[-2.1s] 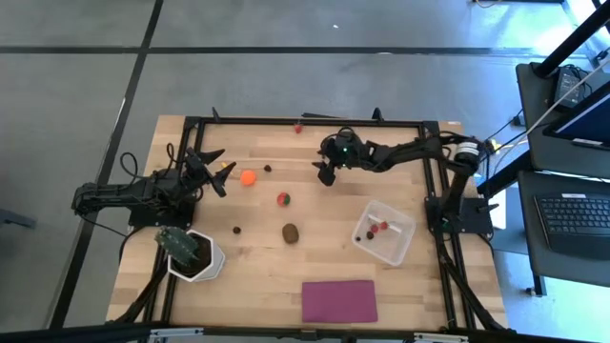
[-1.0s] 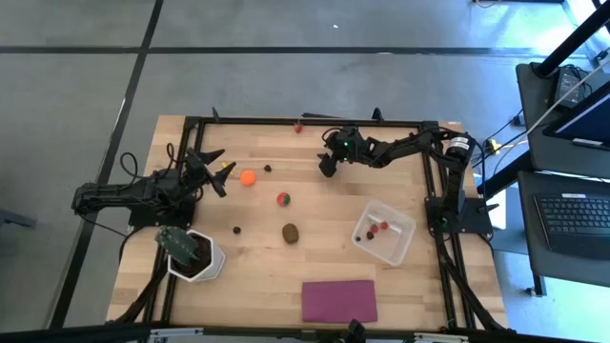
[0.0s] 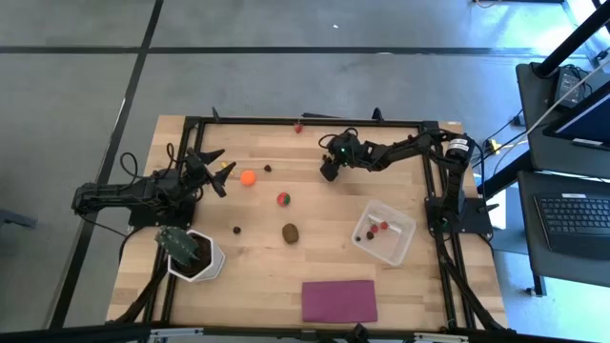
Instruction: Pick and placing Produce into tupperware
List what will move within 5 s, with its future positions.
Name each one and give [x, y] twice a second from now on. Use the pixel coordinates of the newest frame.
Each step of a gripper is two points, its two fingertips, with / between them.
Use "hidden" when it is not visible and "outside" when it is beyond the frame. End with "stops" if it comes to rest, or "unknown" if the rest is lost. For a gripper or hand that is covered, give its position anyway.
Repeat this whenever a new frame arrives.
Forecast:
robot's right gripper: [322, 158]/[329, 150] [322, 158]/[329, 149] [319, 159]/[326, 151] [323, 157]/[325, 155] [323, 158]/[324, 157] [320, 161]/[321, 160] [362, 197]/[362, 196] [376, 218]/[377, 217] [379, 222]/[381, 219] [371, 225]/[375, 217] [356, 184]/[361, 172]

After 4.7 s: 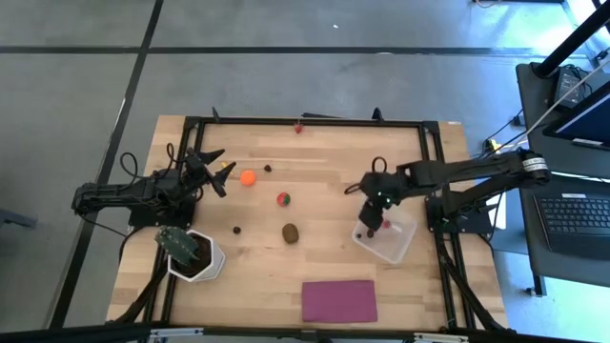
robot's left gripper: [225, 150]/[235, 162] [225, 151]/[235, 161] [225, 150]/[235, 161] [225, 150]/[235, 161] [225, 150]/[235, 161] [225, 150]/[235, 161] [226, 151]/[235, 162] [228, 152]/[235, 161] [230, 146]/[238, 154] [243, 126]/[254, 137] [250, 128]/[260, 138]
robot's right gripper: [362, 214]/[367, 204] [368, 163]/[372, 152] [370, 146]/[373, 139] [374, 137]/[376, 134] [379, 130]/[380, 128] stops

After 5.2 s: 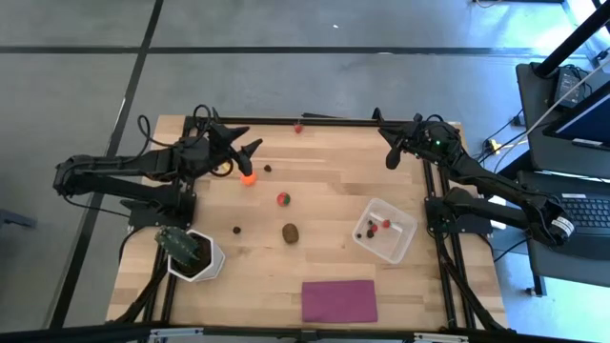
robot's left gripper: [249, 127]/[260, 137] [247, 125]/[264, 142] [246, 132]/[263, 143] [242, 145]/[261, 153] [239, 160]/[259, 167] [240, 166]/[259, 175] [239, 168]/[257, 176] [239, 177]/[258, 184] [242, 177]/[259, 183] stops

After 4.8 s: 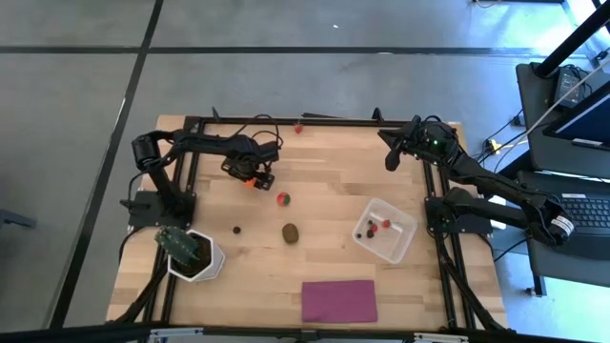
small orange fruit: [250, 178] [250, 178] [250, 178] [250, 177] [251, 176] [252, 176] [254, 176] [254, 176] [255, 176] [256, 175] [315, 151]
robot's left gripper: [244, 180]/[257, 186] [246, 181]/[257, 186] [246, 181]/[257, 186] [245, 180]/[258, 185] [246, 179]/[259, 185] [247, 178]/[260, 183] [249, 176]/[262, 181] [249, 176]/[263, 182] [251, 177]/[262, 182] [254, 177]/[265, 182] [314, 151]/[322, 158]

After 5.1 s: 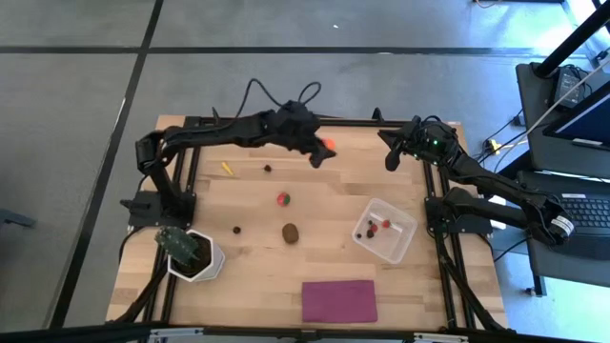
small orange fruit: [327, 146] [353, 175] [379, 204] [377, 215] [375, 226] [373, 237] [374, 241] stops
robot's left gripper: [330, 144]/[336, 152] [370, 154]/[374, 166] [384, 200]/[385, 214] [382, 226]/[383, 239] [380, 222]/[382, 235] [380, 222]/[382, 236] [388, 198]/[390, 213] [344, 169]/[344, 186] [297, 172]/[300, 188] [286, 185]/[285, 201] [289, 186]/[288, 201]
robot's right gripper: [378, 133]/[379, 131] [378, 133]/[379, 131] [378, 133]/[379, 131] [378, 137]/[379, 135] [379, 142]/[380, 141] [379, 142]/[380, 141] [379, 143]/[380, 141] [379, 145]/[380, 143] [379, 147]/[381, 146] stops

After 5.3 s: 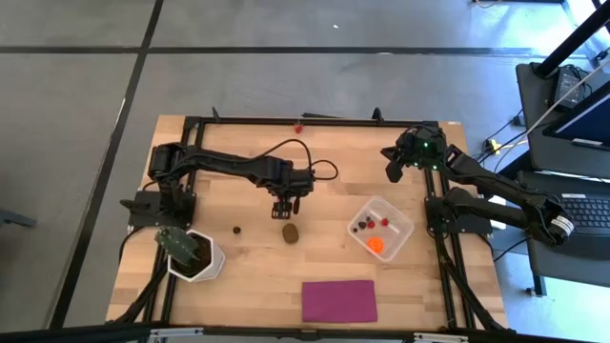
strawberry with green top: [283, 199] [283, 199] hidden hidden hidden hidden hidden [321, 186] [339, 202] [356, 217] [367, 227]
robot's left gripper: [289, 184]/[288, 202] [290, 180]/[292, 199] [289, 184]/[290, 202] [284, 189]/[285, 207] [285, 192]/[287, 209] [285, 195]/[286, 207] [285, 195]/[287, 206] [322, 180]/[324, 192] [370, 182]/[370, 196] [373, 219]/[373, 230] [369, 221]/[370, 233]

